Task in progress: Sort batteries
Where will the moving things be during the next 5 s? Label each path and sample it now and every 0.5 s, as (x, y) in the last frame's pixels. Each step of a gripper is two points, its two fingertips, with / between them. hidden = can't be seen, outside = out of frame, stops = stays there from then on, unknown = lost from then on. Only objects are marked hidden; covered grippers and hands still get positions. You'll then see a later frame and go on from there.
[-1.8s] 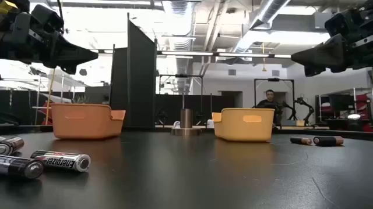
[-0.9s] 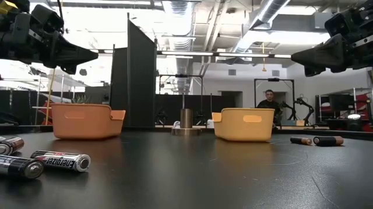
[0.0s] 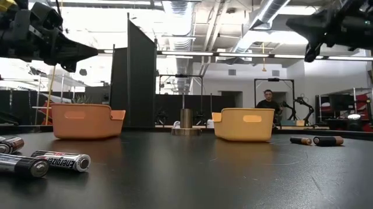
black and copper battery: (328, 141) (328, 141) (328, 141) (328, 141) (328, 141) (330, 142) (328, 136) (304, 109) (273, 77) hidden hidden
left gripper: (98, 53)/(97, 51) (99, 43)/(98, 40) (99, 43)/(98, 41) (99, 46)/(99, 43) (99, 46)/(99, 44) (99, 49)/(99, 46) (99, 51)/(99, 48) (99, 52)/(99, 50) stops
right gripper: (286, 24)/(287, 21) (299, 64)/(302, 63) (313, 103)/(308, 103) (326, 128)/(313, 126) (335, 144)/(320, 141) (334, 146)/(326, 144) (329, 140)/(324, 138) (304, 113)/(299, 111) (269, 86)/(266, 83) (254, 106)/(251, 104) (240, 127)/(237, 125)

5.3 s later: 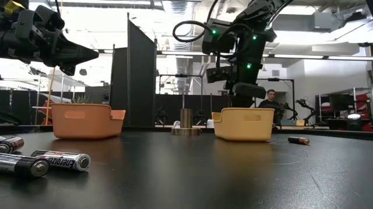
small black and copper battery: (298, 141) (298, 141) (298, 141) (298, 141) (298, 141) (298, 141) (299, 141) (301, 141) (301, 141) (305, 138) (306, 115)
right gripper: (240, 125)/(236, 123) (241, 125)/(233, 123) (237, 96)/(234, 93) (288, 89)/(284, 86) (304, 118)/(298, 115) (297, 138)/(291, 135) (299, 144)/(293, 140) (304, 146)/(297, 143) (302, 146)/(300, 143) (306, 142)/(304, 140) (307, 119)/(305, 117)

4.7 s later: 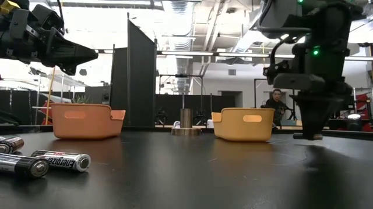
small black and copper battery: (308, 136) (304, 101) (257, 88) (237, 96) (237, 114) hidden hidden hidden hidden hidden hidden
left gripper: (98, 56)/(97, 54) (98, 56)/(97, 54) (98, 56)/(97, 54) (98, 56)/(97, 54) (98, 56)/(97, 54) (98, 56)/(97, 54) (98, 56)/(97, 54) (95, 54)/(94, 52) (89, 52)/(89, 49) (90, 56)/(90, 53) (78, 65)/(87, 63)
right gripper: (309, 140)/(306, 138) (306, 105)/(304, 102) (259, 92)/(257, 89) (238, 99)/(236, 97) (238, 118)/(236, 116) (238, 126)/(232, 124) (234, 113)/(229, 111) (256, 91)/(252, 88) (323, 90)/(320, 85) (371, 127)/(368, 120) (372, 143)/(372, 139)

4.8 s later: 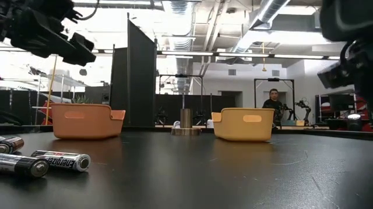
black and copper battery: hidden hidden (372, 142) (363, 137) (302, 98) hidden hidden hidden hidden hidden hidden
silver and red battery: (10, 146) (10, 146) (10, 146) (10, 146) (10, 146) (10, 146) (10, 146) (10, 146) (16, 146) (47, 146) (82, 144)
left gripper: (93, 60)/(95, 56) (55, 72)/(76, 72) (17, 84)/(57, 88) (0, 96)/(41, 100) (0, 99)/(40, 103) (0, 108)/(31, 109) (0, 119)/(16, 115) (0, 131)/(1, 122) (0, 140)/(0, 135) (0, 150)/(0, 145) (11, 140)/(12, 137)
right gripper: (372, 142)/(372, 138) (372, 144)/(372, 141) (372, 146)/(372, 143) (367, 141)/(363, 139) (305, 103)/(301, 100) (262, 90)/(259, 88) (250, 98)/(247, 95) (238, 105)/(235, 103) stops

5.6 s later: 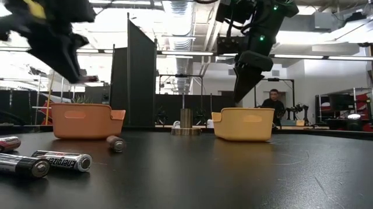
silver and red battery: (116, 143) (142, 143) (167, 142) (191, 141) (205, 142) (197, 143) (154, 136) (143, 92) (118, 90) hidden hidden
left gripper: (75, 83)/(81, 80) (107, 95)/(117, 91) (140, 107)/(153, 102) (172, 122)/(188, 116) (205, 149)/(219, 143) (200, 149)/(209, 145) (154, 143)/(163, 140) (145, 99)/(153, 96) (118, 95)/(126, 93) (108, 96)/(117, 95) (98, 96)/(108, 96)
right gripper: (237, 103)/(234, 100) (235, 102)/(232, 99) (234, 100)/(230, 98) (233, 99)/(228, 96) (234, 100)/(229, 97) (234, 100)/(228, 97) (233, 99)/(227, 96) (231, 98)/(226, 95) stops

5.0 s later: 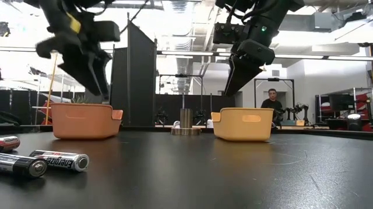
silver and red battery: (5, 144) (5, 144) (4, 144) (31, 129) (65, 109) (92, 94) hidden hidden hidden hidden hidden
left gripper: (98, 96)/(108, 96) (16, 84)/(42, 84) (0, 137)/(25, 135) (27, 134)/(45, 131) (61, 114)/(72, 110) (89, 98)/(95, 95) (82, 94)/(97, 94) (43, 65)/(73, 69) (21, 133)/(33, 125) (24, 160)/(34, 153) (30, 165)/(44, 159)
right gripper: (229, 97)/(224, 95) (228, 97)/(224, 95) (226, 96)/(222, 93) (216, 81)/(212, 78) (203, 62)/(200, 59) (195, 49)/(192, 46) (206, 57)/(202, 54) (206, 58)/(203, 55) (205, 57)/(201, 54) stops

